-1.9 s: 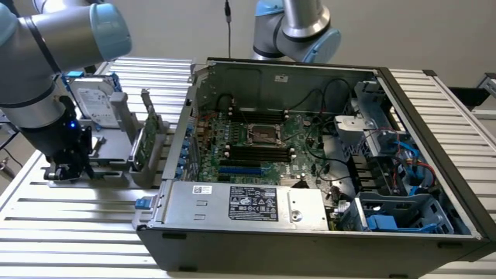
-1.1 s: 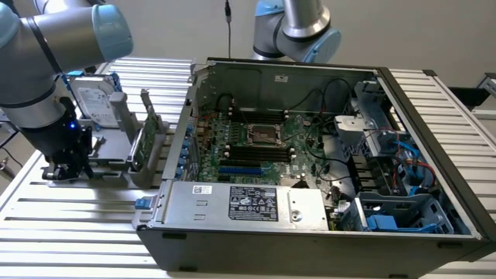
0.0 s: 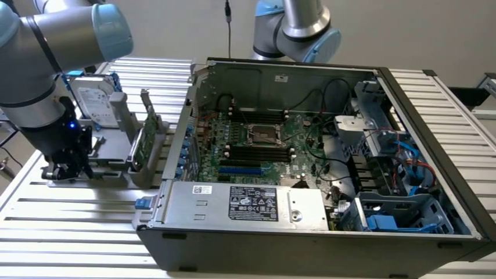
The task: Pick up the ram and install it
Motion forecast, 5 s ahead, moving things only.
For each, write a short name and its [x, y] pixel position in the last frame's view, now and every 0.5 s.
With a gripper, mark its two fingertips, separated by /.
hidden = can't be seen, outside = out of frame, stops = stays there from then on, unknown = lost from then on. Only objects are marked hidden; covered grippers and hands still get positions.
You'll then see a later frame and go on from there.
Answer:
green RAM stick: [86, 174] [84, 173] [83, 170] [80, 167] [77, 162] [74, 156] [75, 149] [78, 141] [84, 133] [93, 126] [105, 121]
gripper: [87, 176]/[86, 178] [86, 175]/[85, 176] [84, 172]/[83, 174] [82, 169]/[81, 171] [79, 164]/[78, 165] [74, 156]/[73, 158] [75, 149]/[73, 151] [79, 142]/[78, 144] [85, 133]/[84, 135] [93, 124]/[92, 125] [102, 114]/[101, 115]

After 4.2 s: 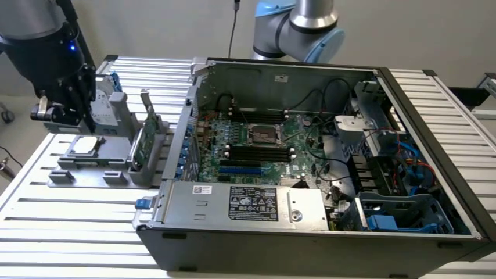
green RAM stick: [86, 129] [98, 124] [109, 119] [121, 113] [133, 108] [147, 106] [161, 105] [176, 104] [190, 104] [205, 104] [219, 107]
gripper: [88, 130]/[87, 131] [97, 120]/[95, 121] [106, 111]/[105, 113] [120, 109]/[119, 110] [134, 107]/[133, 108] [149, 105]/[148, 107] [163, 103]/[163, 105] [178, 102]/[177, 104] [192, 102]/[192, 104] [206, 103]/[206, 105] [219, 106]/[219, 108]

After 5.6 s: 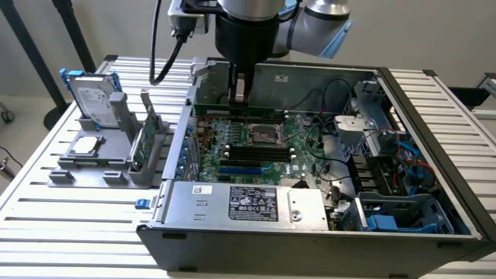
green RAM stick: [235, 111] [245, 114] [251, 112] [254, 106] [256, 103] [259, 103] [263, 105] [264, 106] stops
gripper: [235, 111]/[235, 112] [247, 115]/[247, 117] [253, 113]/[253, 115] [256, 108]/[256, 110] [258, 104]/[258, 105] [260, 103]/[260, 105] [263, 106]/[263, 107] stops

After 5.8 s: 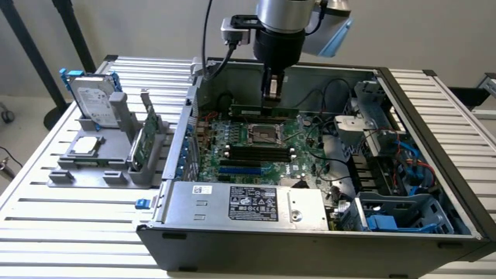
green RAM stick: [265, 112] [264, 117] [264, 120] [263, 124] [263, 129] [263, 133] [262, 136] [262, 140] [262, 144] stops
gripper: [266, 112]/[266, 114] [265, 117]/[265, 118] [265, 121]/[265, 122] [265, 125]/[265, 127] [264, 130]/[264, 131] [264, 134]/[264, 135] [263, 138]/[263, 139] [263, 141]/[263, 142] [263, 144]/[263, 146] [262, 147]/[262, 149] [263, 149]/[263, 151]

